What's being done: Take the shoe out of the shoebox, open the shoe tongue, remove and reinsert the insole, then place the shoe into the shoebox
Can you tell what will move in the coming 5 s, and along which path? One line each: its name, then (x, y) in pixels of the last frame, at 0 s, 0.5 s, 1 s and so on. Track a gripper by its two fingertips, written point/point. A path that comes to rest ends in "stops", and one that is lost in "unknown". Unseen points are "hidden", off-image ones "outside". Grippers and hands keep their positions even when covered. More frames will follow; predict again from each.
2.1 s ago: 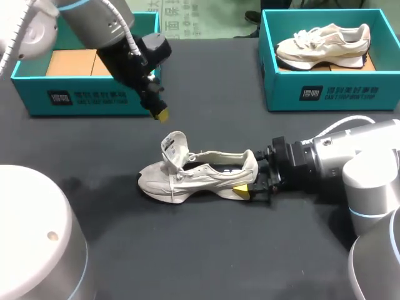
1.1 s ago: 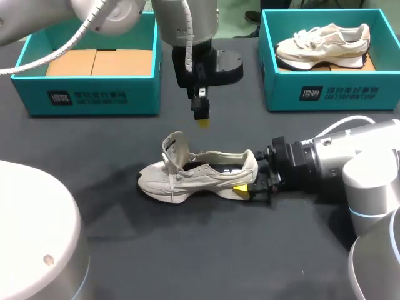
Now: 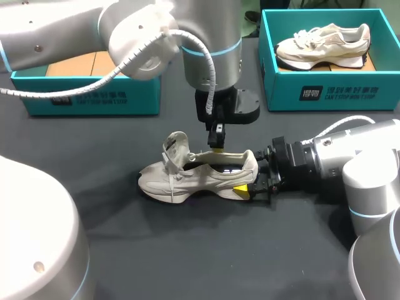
robot's left gripper: (220, 150)/(220, 150) (226, 160)/(226, 160) (229, 169)/(229, 169) (226, 173)/(226, 173) (220, 180)/(220, 180) (214, 184)/(214, 184) (209, 177)/(208, 189) (208, 176)/(208, 184) (209, 175)/(209, 183) (208, 176)/(208, 177) (206, 170)/(206, 171)

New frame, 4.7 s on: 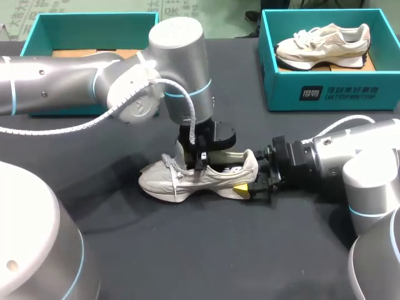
blue and black insole: (200, 174) (199, 171) (199, 161) (211, 160) (216, 159) (216, 159) (216, 159) (216, 160) (219, 157) (227, 147) (235, 132)
robot's left gripper: (208, 176)/(208, 177) (204, 165)/(204, 166) (201, 153)/(201, 153) (216, 151)/(216, 152) (223, 145)/(225, 160) (224, 140)/(230, 167) (232, 140)/(238, 160) (233, 144)/(237, 159) (236, 151)/(237, 153) (245, 144)/(245, 146) (261, 122)/(261, 123)

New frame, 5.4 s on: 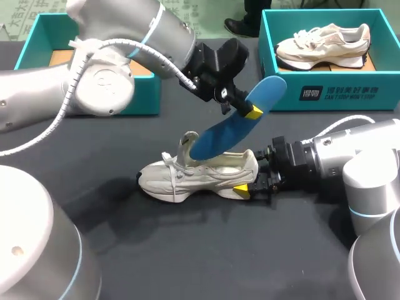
blue and black insole: (238, 119) (249, 100) (261, 66) (263, 55) (261, 38) (250, 56) (233, 83) (228, 86) stops
robot's left gripper: (260, 112)/(260, 113) (275, 86)/(276, 87) (278, 49)/(279, 50) (281, 28)/(282, 29) (274, 5)/(275, 6) (270, 31)/(271, 32) (248, 61)/(249, 61) (244, 62)/(244, 63) stops
robot's right gripper: (235, 189)/(234, 166) (235, 189)/(234, 166) (235, 189)/(234, 166) (235, 189)/(234, 166) (235, 189)/(234, 166) (235, 189)/(234, 166) (235, 189)/(234, 166) (236, 190)/(235, 165) (241, 191)/(240, 166) (251, 183)/(252, 160) (248, 184)/(250, 158)

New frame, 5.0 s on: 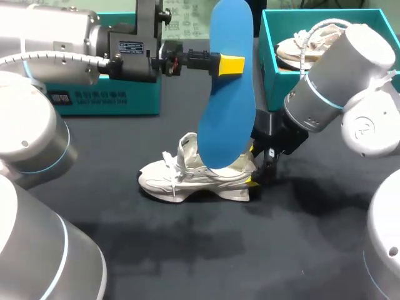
white sneaker: (198, 175) (198, 175) (198, 175) (198, 175) (198, 175) (198, 175) (198, 175) (201, 173) (207, 167) (209, 166) (211, 164)
robot's right gripper: (248, 184)/(250, 158) (251, 184)/(253, 159) (250, 184)/(252, 158) (241, 167)/(240, 140) (225, 164)/(223, 139) (218, 167)/(216, 147) (213, 164)/(213, 160) (214, 163)/(214, 162) (223, 161)/(224, 160) stops

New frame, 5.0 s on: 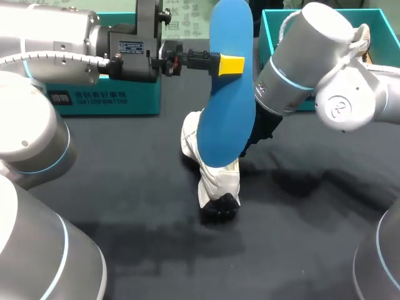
white sneaker: (211, 164) (209, 168) (208, 173) stops
blue and black insole: (227, 86) (227, 86) (227, 86) (227, 86) (227, 86) (225, 76) (221, 62) (222, 59) (218, 59) (209, 65) (209, 76)
robot's left gripper: (244, 62)/(245, 63) (244, 62)/(245, 63) (244, 62)/(245, 63) (244, 62)/(245, 63) (244, 62)/(245, 63) (245, 55)/(245, 56) (235, 52)/(235, 54) (237, 52)/(237, 54) (238, 68)/(237, 71) (232, 70)/(232, 73) (222, 83)/(222, 86)
robot's right gripper: (225, 161)/(227, 161) (220, 168)/(222, 168) (218, 173)/(220, 173) (213, 177)/(219, 177) (211, 159)/(237, 167) (225, 152)/(248, 163) (236, 143)/(250, 159) (239, 137)/(250, 157) (246, 116)/(255, 140) (251, 103)/(255, 130) (252, 102)/(254, 131)

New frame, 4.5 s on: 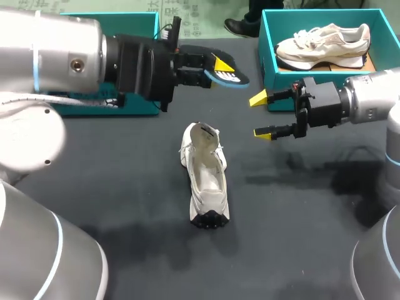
blue and black insole: (209, 65) (209, 76) (208, 86) (206, 102) (208, 108) (213, 110) (220, 109) (225, 108) (229, 109) stops
robot's left gripper: (232, 70)/(232, 73) (222, 83)/(222, 86) (223, 92)/(223, 94) (220, 115)/(219, 117) (218, 126)/(218, 128) (224, 116)/(224, 117) (232, 121)/(232, 122) (239, 121)/(239, 122) (243, 122)/(242, 123) stops
robot's right gripper: (251, 103)/(255, 130) (252, 102)/(254, 131) (254, 99)/(255, 129) (258, 90)/(257, 119) (255, 86)/(254, 112) (251, 85)/(250, 110) (236, 85)/(238, 106) (230, 93)/(231, 107) (228, 97)/(228, 106) (228, 100)/(228, 106) (228, 104)/(228, 106)

